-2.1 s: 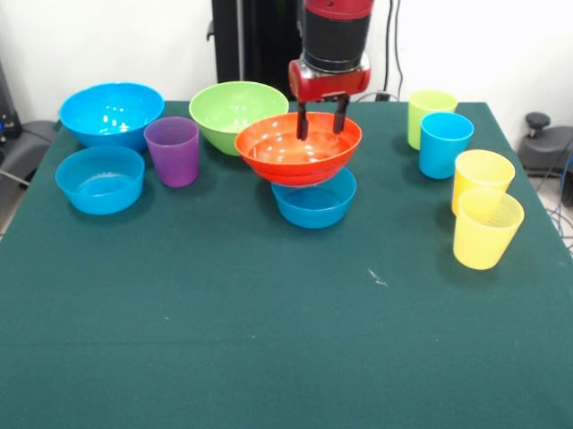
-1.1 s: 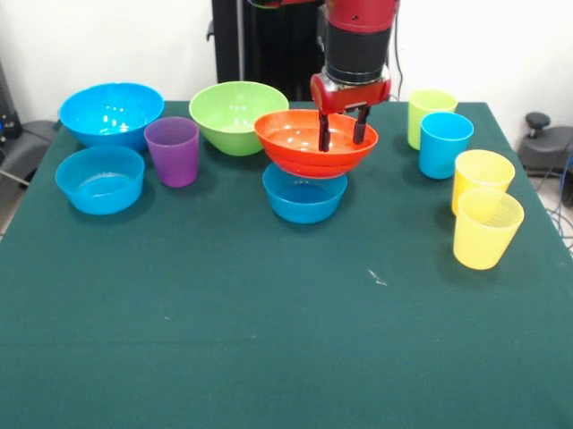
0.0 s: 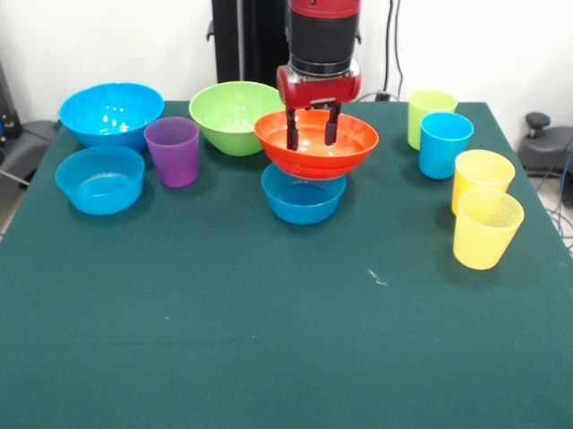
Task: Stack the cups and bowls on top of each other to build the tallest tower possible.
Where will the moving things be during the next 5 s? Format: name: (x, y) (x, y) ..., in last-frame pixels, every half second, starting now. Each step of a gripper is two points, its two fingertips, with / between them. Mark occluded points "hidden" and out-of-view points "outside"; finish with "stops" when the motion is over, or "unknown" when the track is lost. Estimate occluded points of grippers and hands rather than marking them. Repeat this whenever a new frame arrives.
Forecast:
gripper: (327, 145)/(300, 149) (343, 147)/(316, 151) (358, 150)/(332, 155) (354, 150)/(328, 155) (352, 150)/(326, 154) (352, 151)/(327, 156) (351, 153)/(326, 158) (345, 153)/(319, 159) (329, 154)/(303, 158) stops

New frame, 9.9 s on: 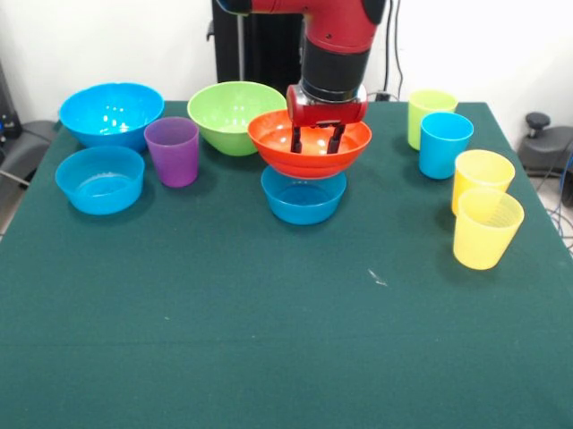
orange bowl: (309, 142) (310, 143) (310, 144) (310, 145) (310, 145) (310, 145) (313, 148) (321, 159) (325, 188) (321, 203) (320, 205)
small blue bowl: (304, 189) (304, 189) (304, 189) (304, 189) (304, 189) (304, 189) (304, 189) (304, 189) hidden (303, 173) (303, 173)
gripper: (327, 160)/(301, 162) (328, 162)/(301, 163) (328, 163)/(301, 164) (328, 163)/(301, 164) (328, 163)/(301, 164) (328, 163)/(301, 164) (331, 168)/(303, 168) (340, 183)/(311, 183) (341, 203)/(312, 204) (336, 218)/(307, 219) (336, 219)/(307, 220)

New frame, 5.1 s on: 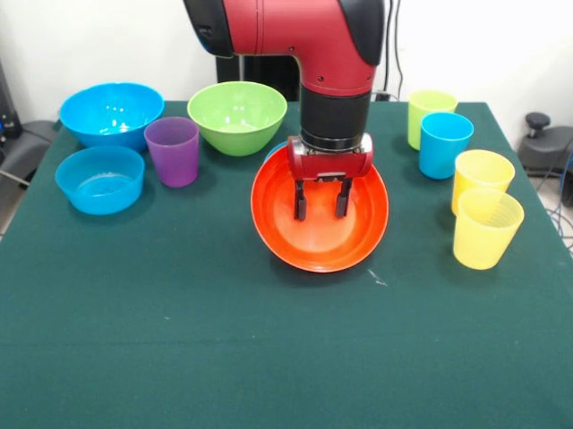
orange bowl: (320, 205) (320, 205) (319, 205) (320, 203) (320, 203) (320, 203) (321, 203) (321, 203) (321, 203) (302, 207) (255, 210)
small blue bowl: (303, 173) (303, 173) (303, 174) (301, 177) hidden hidden hidden hidden hidden hidden (311, 182)
gripper: (336, 219)/(307, 220) (336, 219)/(307, 220) (336, 218)/(306, 219) (327, 201)/(297, 203) (320, 192)/(289, 193) (329, 193)/(297, 194) (319, 181)/(287, 183) (280, 163)/(247, 164) (269, 159)/(236, 160) (270, 152)/(238, 154) (266, 151)/(236, 152)

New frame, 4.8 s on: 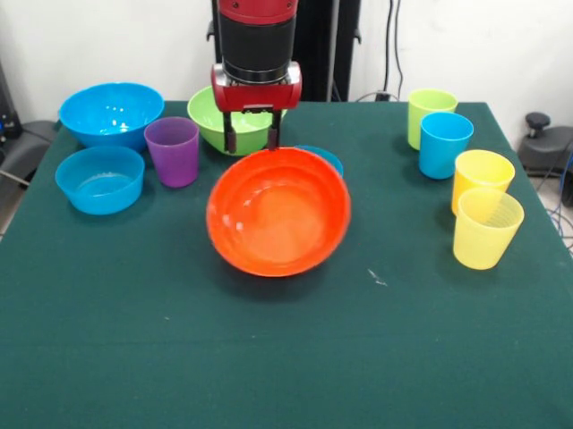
orange bowl: (278, 212) (235, 210) (231, 221) stops
small blue bowl: (303, 179) (318, 185) stops
gripper: (269, 150)/(238, 152) (266, 152)/(235, 154) (269, 155)/(239, 157) (271, 155)/(242, 158) (273, 155)/(243, 158) (280, 158)/(250, 161) (292, 161)/(262, 165) (333, 168)/(303, 173) (351, 176)/(321, 181) (353, 189)/(321, 192) (340, 203)/(306, 203)

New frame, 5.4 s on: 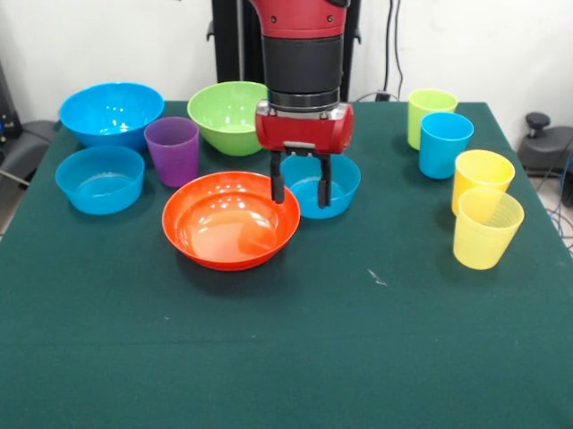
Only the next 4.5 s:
gripper: (321, 207)/(287, 204) (293, 206)/(262, 199) (282, 213)/(251, 204) (267, 213)/(238, 204) (262, 212)/(233, 202) (271, 206)/(242, 196) (287, 206)/(257, 197) (301, 207)/(270, 199) (305, 208)/(274, 199) (314, 209)/(284, 201)

